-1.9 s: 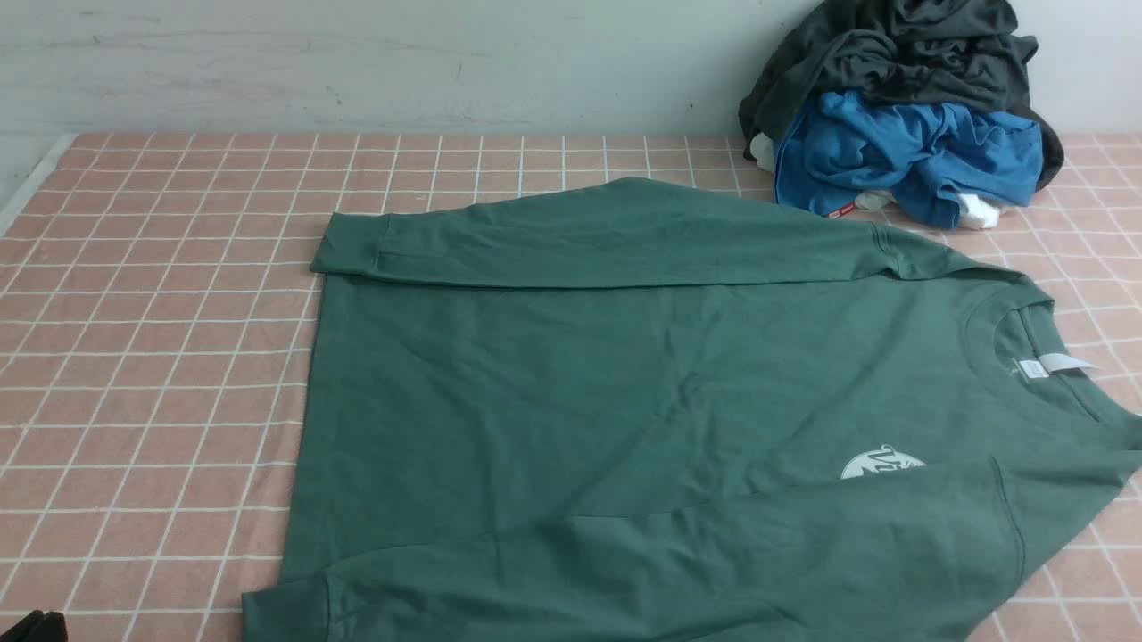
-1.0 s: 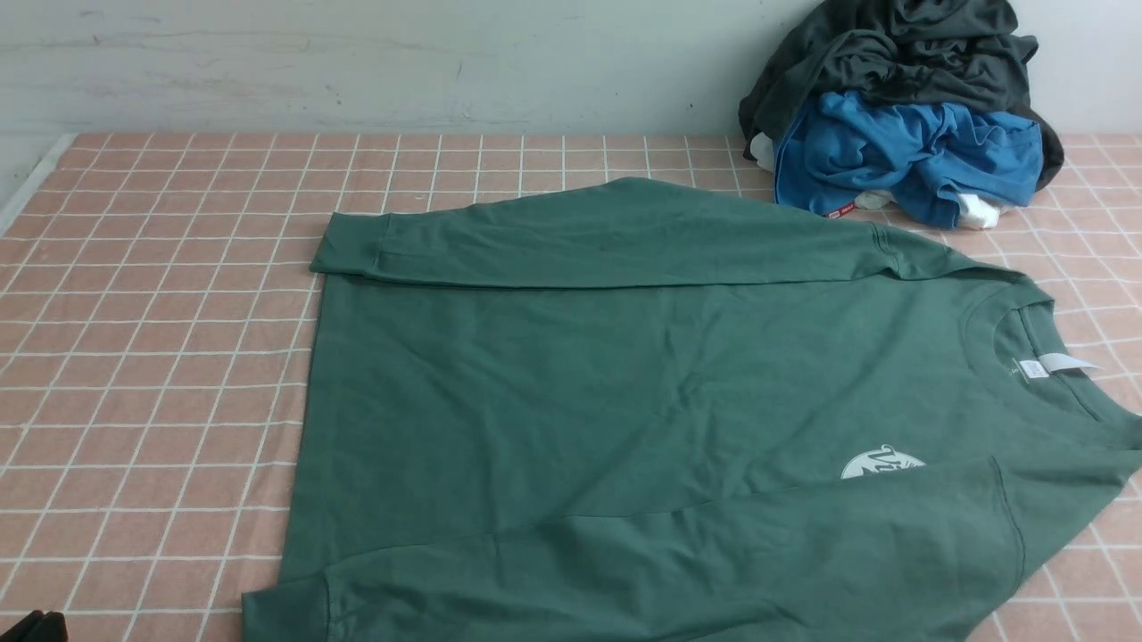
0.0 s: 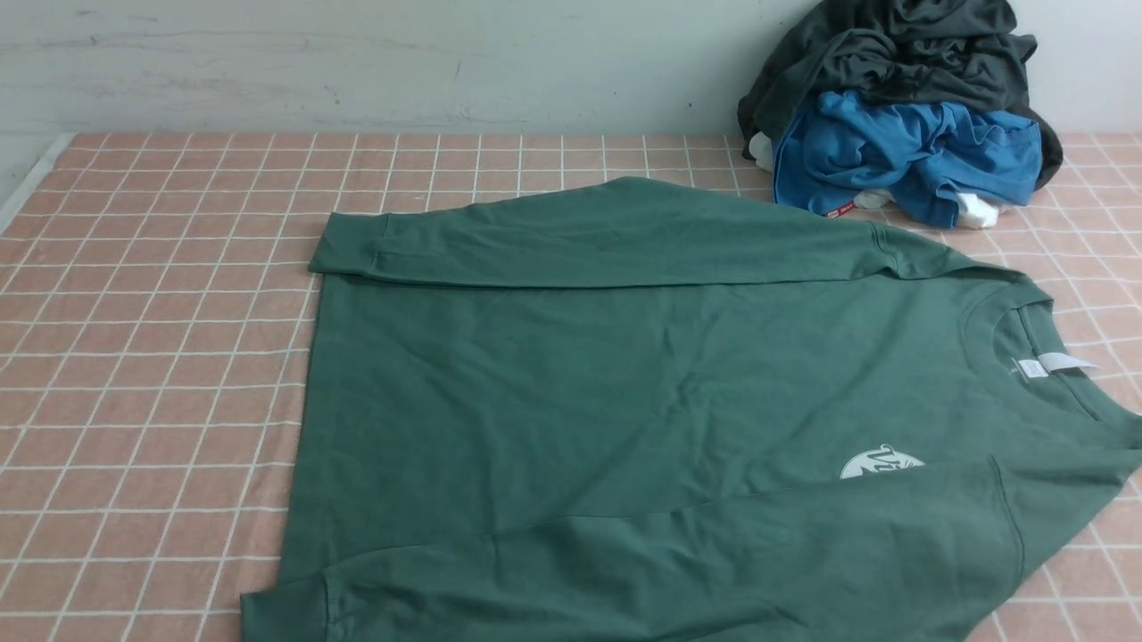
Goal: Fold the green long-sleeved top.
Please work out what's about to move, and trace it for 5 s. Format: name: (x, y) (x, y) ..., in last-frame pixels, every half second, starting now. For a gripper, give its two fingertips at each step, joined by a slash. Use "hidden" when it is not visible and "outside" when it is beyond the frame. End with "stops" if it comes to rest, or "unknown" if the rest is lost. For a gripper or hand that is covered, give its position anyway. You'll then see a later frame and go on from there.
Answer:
robot's left gripper: outside (58, 319)/(58, 319) (224, 580)/(252, 577) (268, 592)/(275, 592) (294, 342)/(294, 342) (333, 284)/(333, 284) (324, 230)/(361, 226) (319, 267)/(341, 265) (311, 228)/(314, 228) (302, 366)/(306, 366) (289, 497)/(330, 510)
robot's right gripper: outside outside (985, 489)/(985, 489) (966, 488)/(966, 488) (972, 485)/(972, 485) (973, 484)/(973, 484) (966, 477)/(966, 477) (965, 473)/(965, 473) (965, 475)/(965, 475) (969, 482)/(969, 482) (967, 489)/(967, 489)

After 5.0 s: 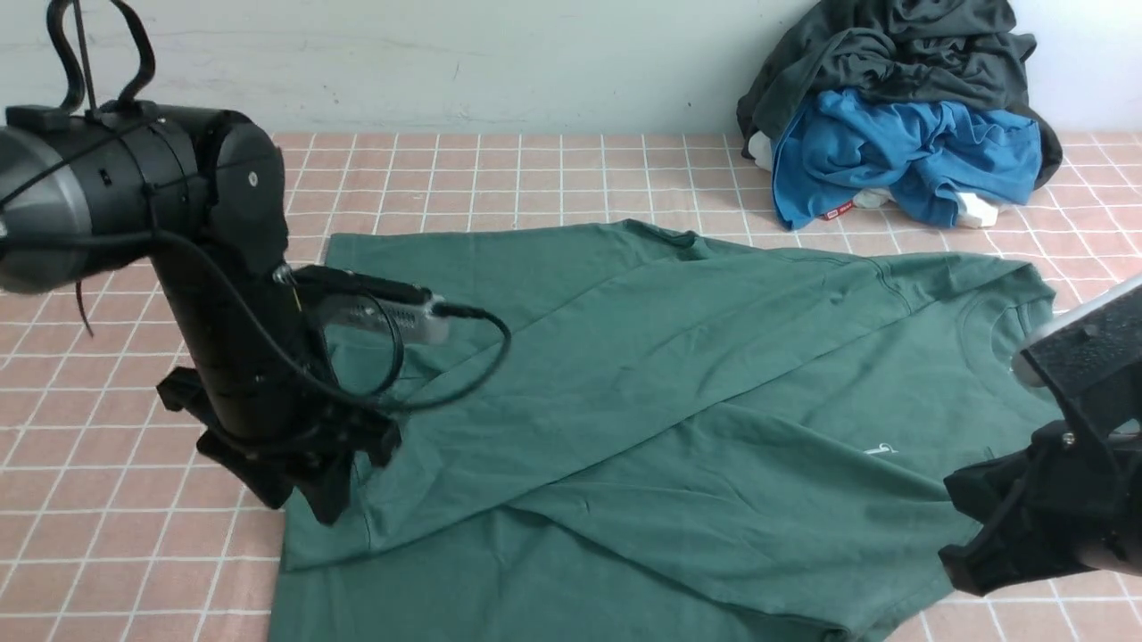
green long-sleeved top: (660, 442) (660, 442) (662, 440) (670, 431) (678, 421) (671, 417) (657, 407) (639, 384) (621, 362) (647, 341) (666, 326)
robot's left gripper: (289, 497)/(330, 510) outside outside (245, 527)/(246, 528) (226, 535)/(227, 536) (200, 402)/(201, 403) (206, 409)/(207, 411) (197, 461)/(199, 462) (222, 304)/(224, 305) (334, 206)/(335, 206) (324, 182)/(362, 191)
robot's right gripper: (967, 489)/(967, 489) (934, 520)/(934, 520) (930, 552)/(930, 552) (984, 596)/(999, 558) (1004, 515)/(1005, 512) (1010, 438)/(1010, 438) (937, 581)/(952, 536) (969, 528)/(970, 525) (1019, 375)/(1022, 372) (913, 249)/(915, 247) (880, 189)/(905, 180)

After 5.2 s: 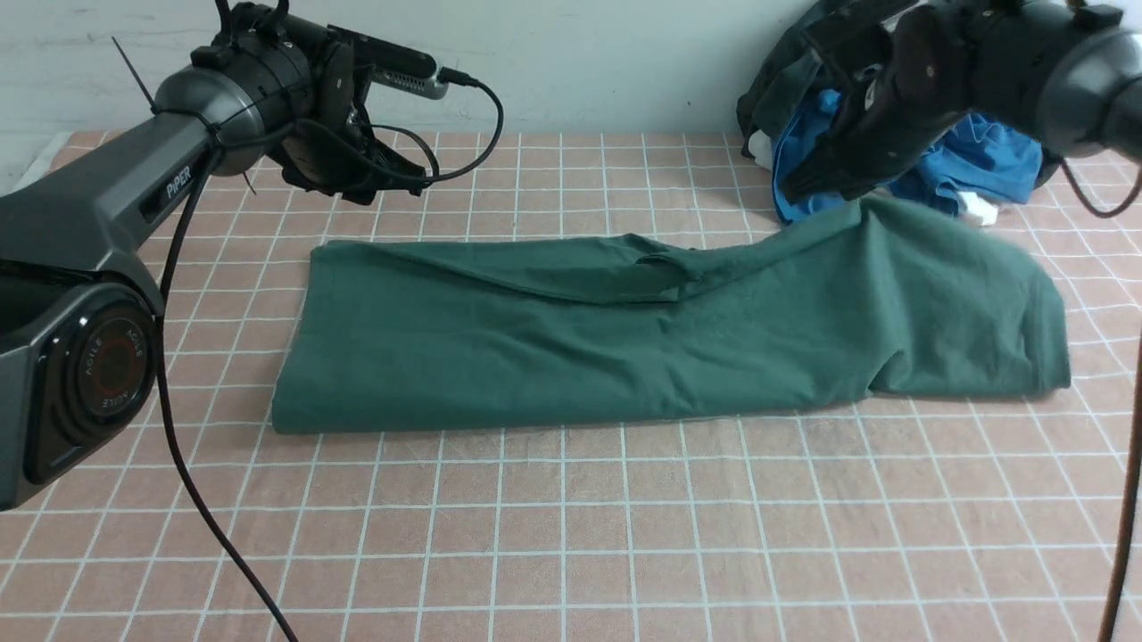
green long-sleeved top: (671, 325) (646, 333) (645, 331) (644, 328) (644, 328) (676, 323) (786, 303) (708, 313) (696, 320) (685, 328) (678, 332)
robot's left gripper: (337, 185)/(364, 193) (368, 233)/(379, 235) (399, 271)/(410, 274) (356, 199)/(368, 202) (266, 203)/(281, 209) (155, 214)/(173, 222) outside/(5, 564) (40, 530)/(63, 533) (47, 531)/(69, 533) outside/(18, 478) outside
robot's right gripper: (837, 185)/(853, 177) (775, 255)/(787, 250) (714, 224)/(714, 224) (971, 239)/(990, 237) (1004, 334)/(1071, 349) (1010, 351)/(1025, 354) outside (628, 211)/(632, 211) (509, 274)/(532, 274) (552, 344)/(563, 341) (544, 153)/(544, 152)

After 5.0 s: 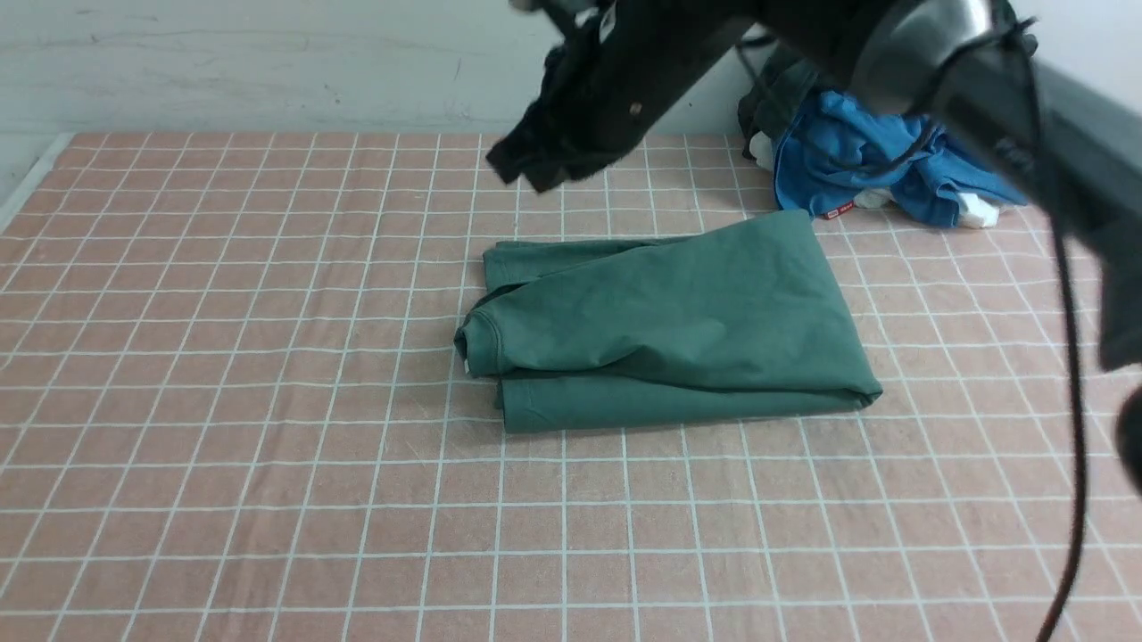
robot's right gripper: (534, 182)/(534, 181) (918, 111)/(918, 111) (1056, 449)/(1056, 449) outside outside outside stops

